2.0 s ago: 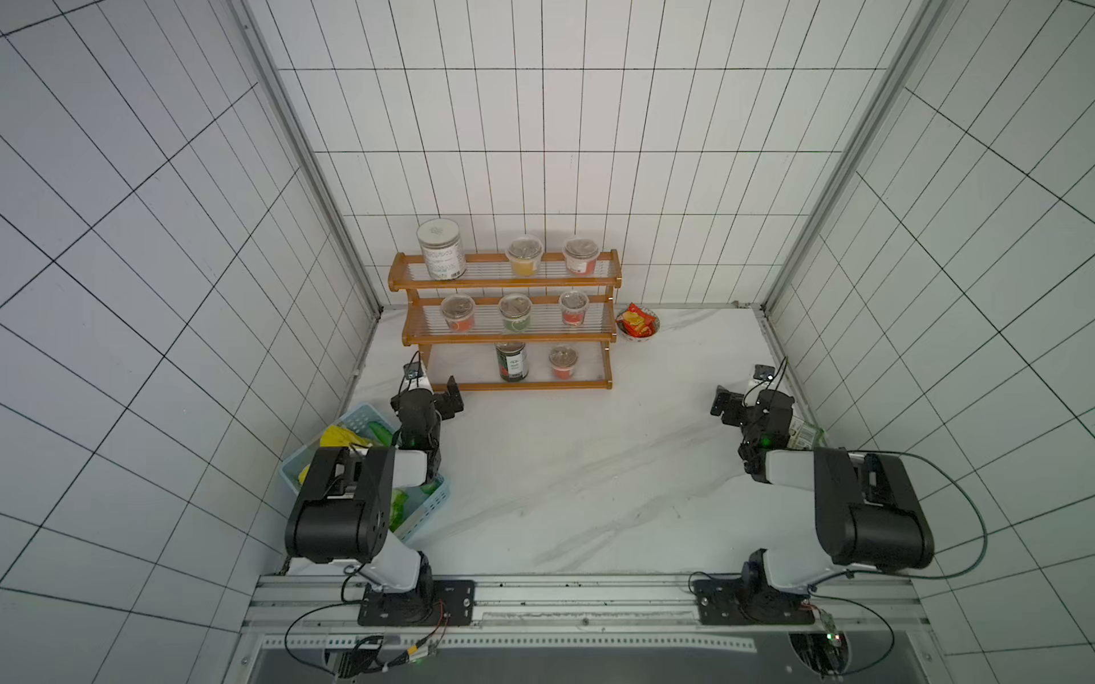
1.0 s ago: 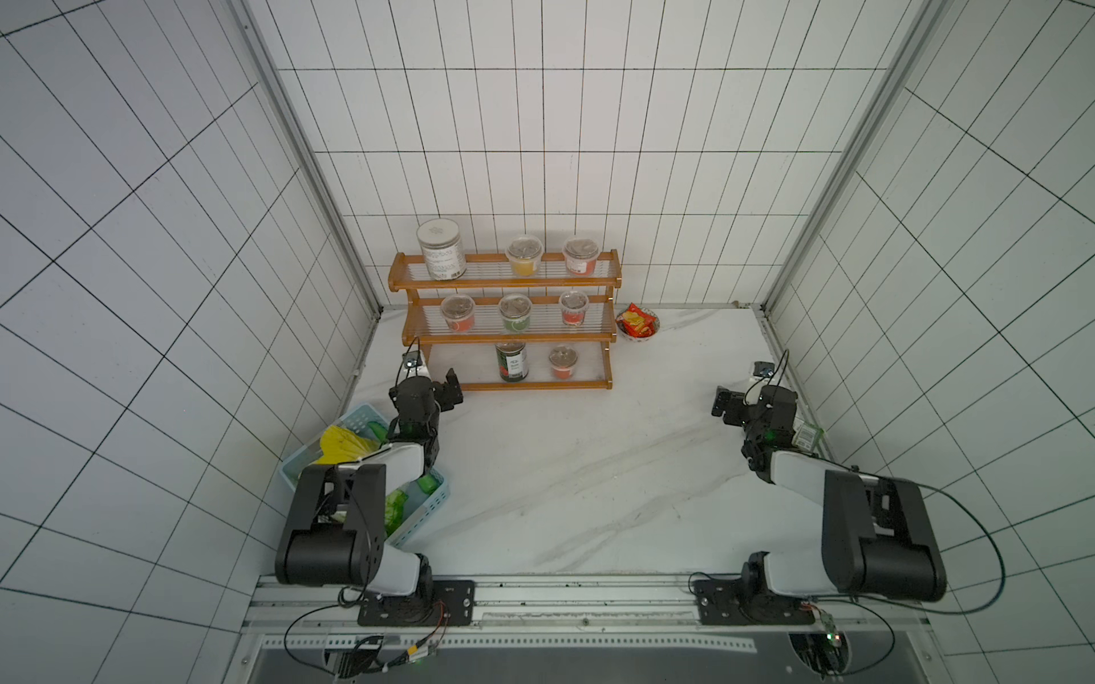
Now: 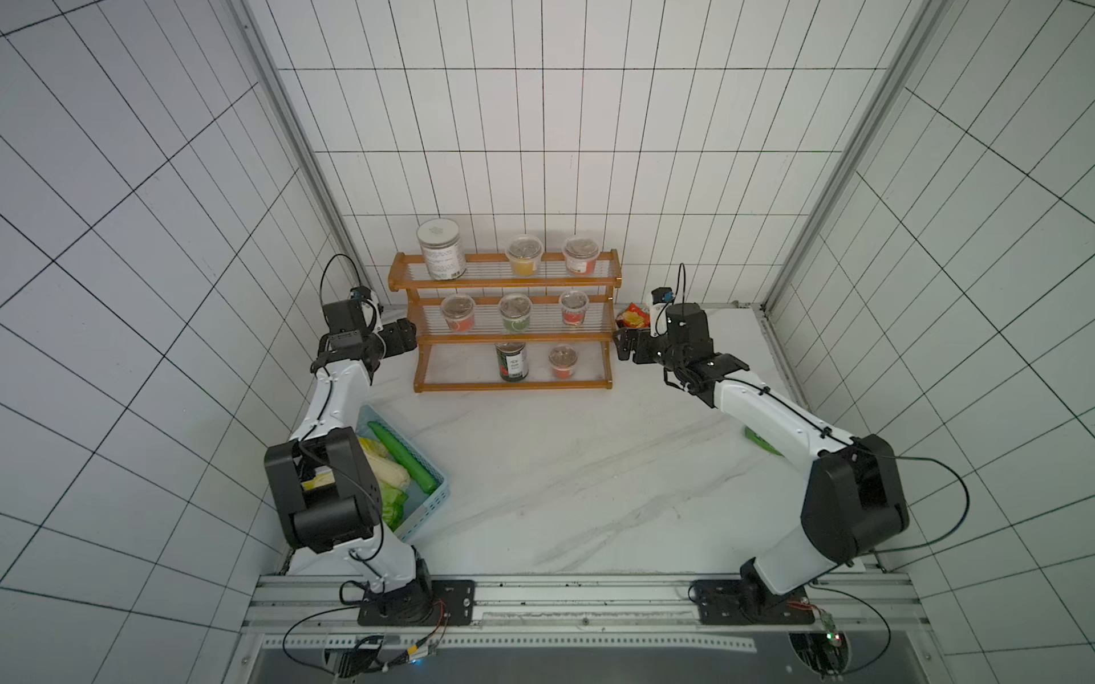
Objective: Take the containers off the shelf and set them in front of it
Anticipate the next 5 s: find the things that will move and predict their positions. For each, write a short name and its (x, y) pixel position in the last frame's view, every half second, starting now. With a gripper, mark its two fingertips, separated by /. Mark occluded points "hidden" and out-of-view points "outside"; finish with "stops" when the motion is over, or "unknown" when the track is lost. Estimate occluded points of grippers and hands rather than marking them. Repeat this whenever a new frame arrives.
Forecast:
wooden three-tier shelf: (510, 321) (510, 321) (512, 321) (512, 321) (521, 329) (543, 341) (571, 354) (585, 359) (589, 357) (592, 353) (595, 349)
large white can: (441, 250) (441, 250) (443, 250) (443, 250) (453, 257) (476, 267) (505, 279) (520, 284) (524, 282) (529, 279) (534, 275)
tub with yellow label: (524, 256) (524, 256) (525, 256) (525, 256) (537, 263) (561, 274) (592, 287) (608, 292) (613, 291) (616, 286) (619, 282)
tub with red and white label: (582, 256) (582, 256) (582, 256) (582, 256) (593, 260) (620, 272) (654, 287) (671, 292) (676, 292) (678, 288) (681, 284)
tub with red label: (459, 313) (459, 313) (459, 311) (459, 311) (468, 319) (488, 330) (513, 342) (527, 347) (532, 347) (536, 343) (541, 339)
tub with green label: (515, 311) (515, 311) (517, 311) (517, 311) (526, 318) (547, 329) (575, 344) (589, 347) (594, 347) (597, 343) (600, 339)
tub with red label: (573, 308) (573, 308) (573, 308) (573, 308) (585, 313) (608, 325) (637, 340) (652, 345) (657, 344) (660, 339) (662, 335)
dark labelled can: (512, 359) (512, 359) (512, 359) (512, 359) (522, 367) (541, 379) (565, 393) (578, 398) (582, 398) (585, 394) (589, 390)
small tub with red label: (563, 363) (563, 363) (563, 363) (563, 363) (573, 368) (594, 380) (619, 397) (632, 402) (637, 400) (640, 396) (643, 392)
robot's left gripper: (378, 338)/(413, 329) (392, 333)/(413, 330) (408, 329)/(413, 328) (409, 329)/(413, 328) (416, 336)/(420, 335) (430, 357)/(435, 356) (459, 361)/(464, 361) (471, 366)/(476, 366) (476, 365)/(482, 365) (483, 358)/(489, 358) (483, 359)/(493, 359)
robot's right gripper: (614, 334)/(650, 332) (607, 326)/(643, 326) (603, 316)/(634, 317) (607, 324)/(623, 324) (615, 331)/(622, 330) (638, 353)/(646, 352) (671, 367)/(679, 367) (688, 367)/(698, 367) (690, 366)/(700, 366) (692, 358)/(701, 358) (691, 356)/(704, 356)

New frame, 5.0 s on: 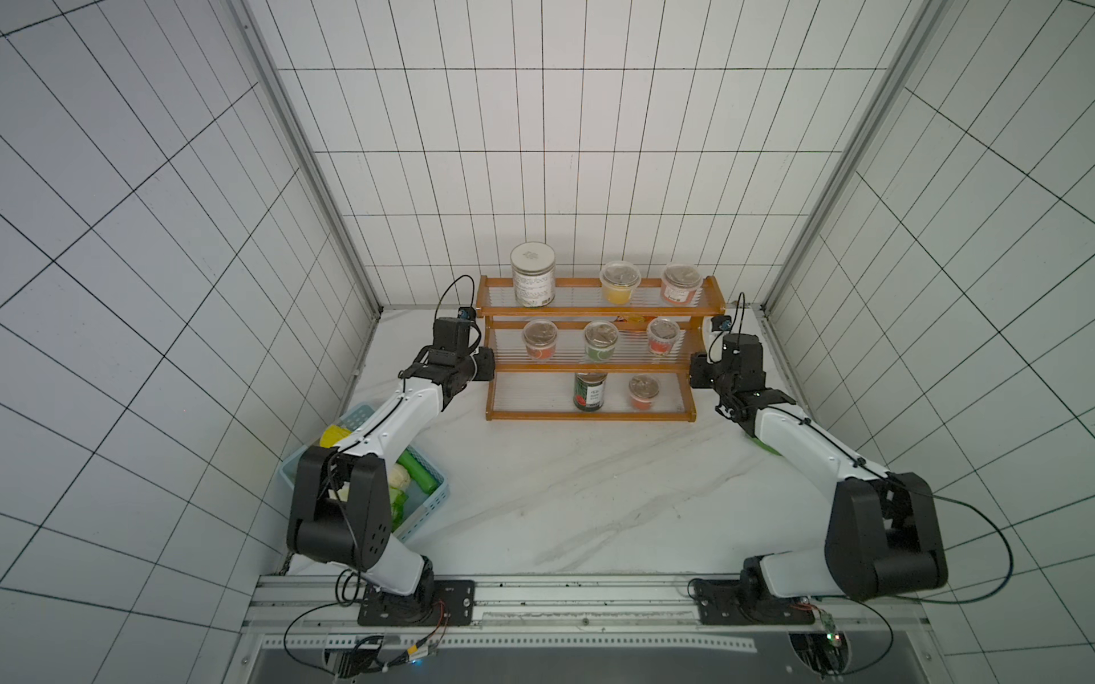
large white can: (534, 275) (534, 277) (534, 277) (534, 277) (534, 277) (534, 277) (541, 274) (543, 280) (536, 341) (534, 431) (521, 439)
robot's left gripper: (483, 359)/(493, 359) (470, 366)/(493, 369) (461, 355)/(492, 361) (498, 288)/(542, 309) (500, 263)/(543, 279) (516, 262)/(554, 278) (525, 260)/(557, 274) (527, 264)/(560, 280) (517, 326)/(553, 348) (511, 429)/(544, 446) (501, 440)/(535, 451)
robot's right gripper: (691, 356)/(704, 356) (687, 359)/(712, 357) (686, 367)/(716, 363) (675, 375)/(714, 367) (662, 360)/(692, 346) (662, 354)/(689, 338) (662, 359)/(688, 343) stops

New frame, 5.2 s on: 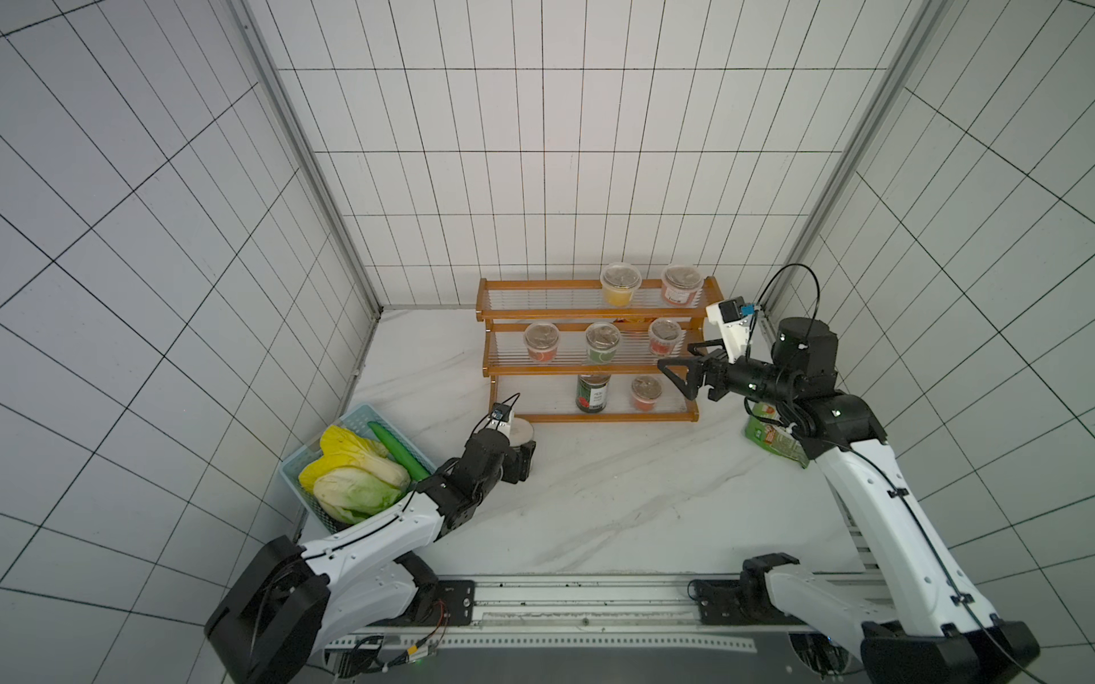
tub with yellow label: (619, 284) (619, 284) (619, 284) (619, 284) (619, 284) (619, 284) (619, 284) (618, 286) (617, 298) (616, 311) (608, 352)
robot's left gripper: (496, 437)/(530, 445) (501, 432)/(534, 439) (499, 435)/(537, 445) (494, 432)/(535, 443) (488, 413)/(532, 423) (486, 399)/(531, 409) (485, 398)/(530, 408) (483, 397)/(528, 407) (483, 397)/(527, 407) (482, 396)/(527, 407) (467, 384)/(512, 391)
robot's right gripper: (658, 362)/(685, 345) (656, 363)/(684, 346) (656, 363)/(683, 346) (648, 361)/(676, 347) (614, 316)/(650, 307) (603, 300)/(643, 292) (602, 282)/(643, 272) (600, 280)/(639, 269) (600, 278)/(635, 268) (603, 281)/(638, 269) (587, 359)/(617, 337)

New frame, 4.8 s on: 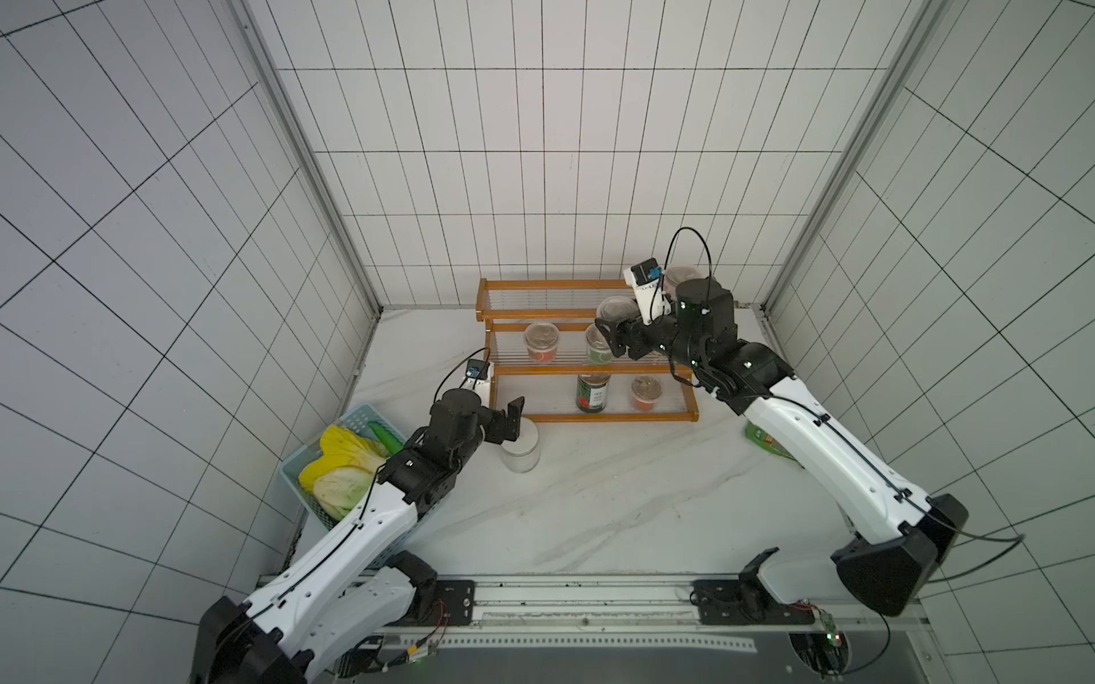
tub with yellow label: (616, 320) (592, 416) (582, 434) (582, 443) stops
robot's right gripper: (595, 321)/(628, 303) (574, 421)/(599, 398) (565, 441)/(587, 418) (565, 450)/(587, 427) (565, 458)/(586, 433) (564, 463)/(589, 432) (583, 469)/(608, 436) (631, 408)/(665, 384) (672, 304)/(713, 288) (666, 290)/(704, 278) (663, 279)/(696, 268)

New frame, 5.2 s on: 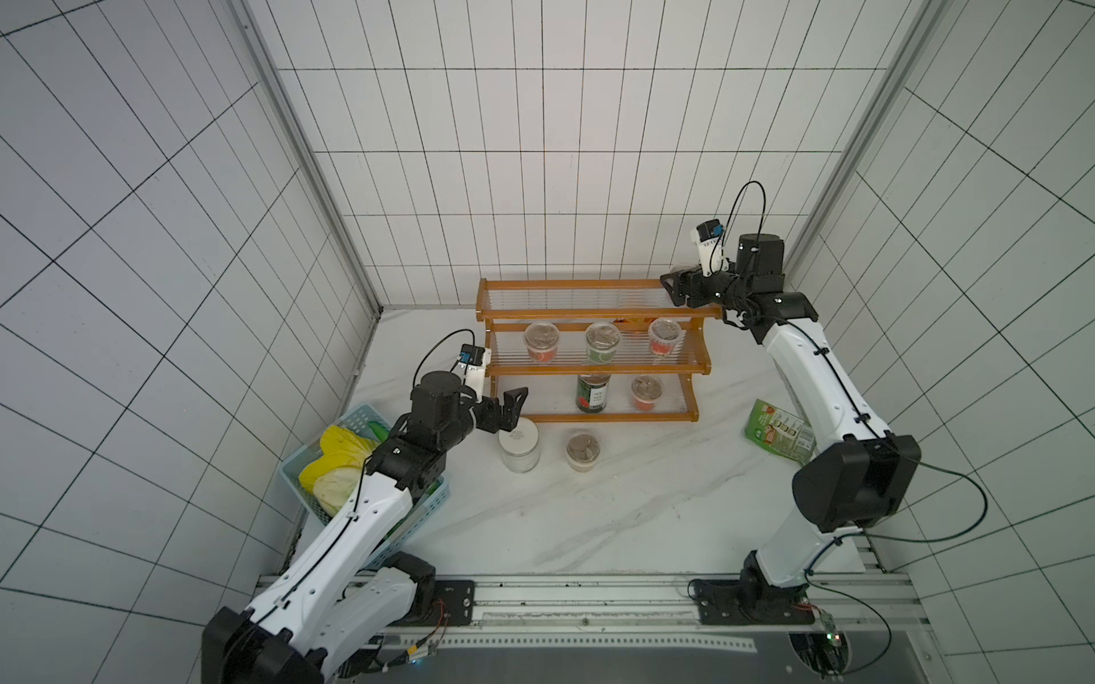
tub with red and white label: (681, 286) (681, 288) (681, 294) (640, 392) (636, 422) (633, 448) stops
robot's right gripper: (664, 276)/(693, 267) (665, 274)/(693, 265) (659, 286)/(687, 273) (617, 393)/(639, 371) (611, 443)/(633, 424) (609, 445)/(632, 429) (614, 445)/(638, 429) (614, 447)/(642, 430) (615, 444)/(648, 424) (603, 391)/(639, 368) (550, 366)/(581, 342)

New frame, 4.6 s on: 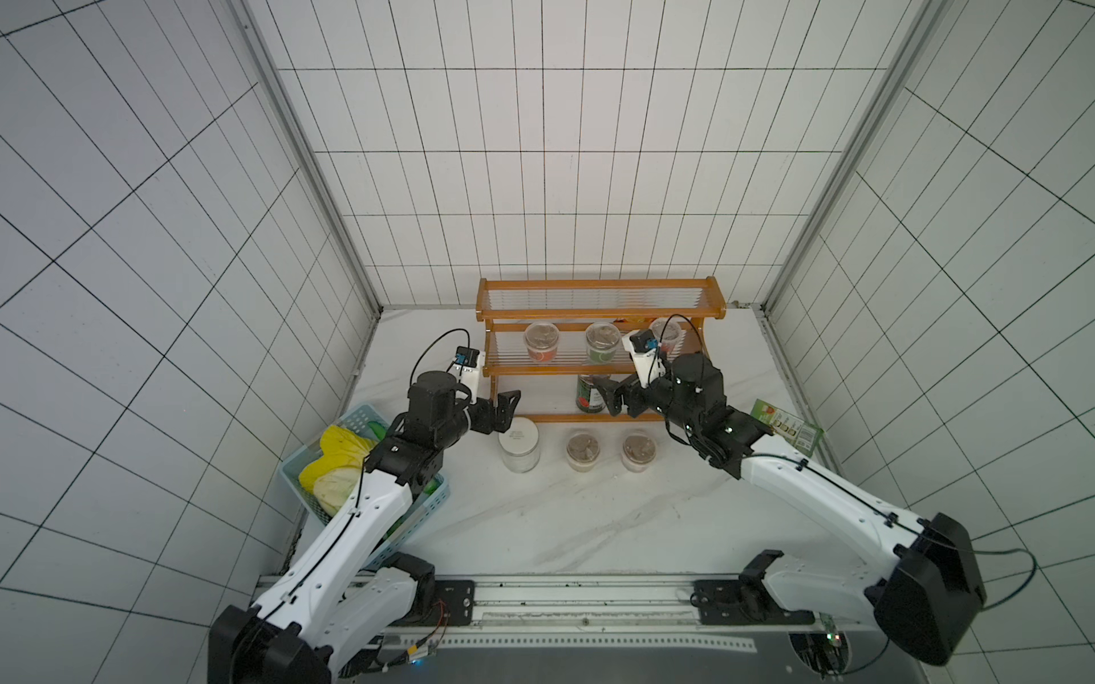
tub with red label: (542, 342) (542, 342) (542, 342) (543, 343) (545, 345) (547, 346) (561, 362) (609, 392) (675, 429) (686, 443) (683, 443)
robot's right gripper: (592, 379)/(626, 356) (544, 364)/(575, 342) (532, 353)/(564, 333) (520, 339)/(552, 318) (523, 339)/(550, 321) (525, 342)/(551, 324) (535, 353)/(562, 333) (589, 391)/(619, 369) (663, 421)/(699, 413) (668, 437)/(703, 437) (664, 433)/(698, 433)

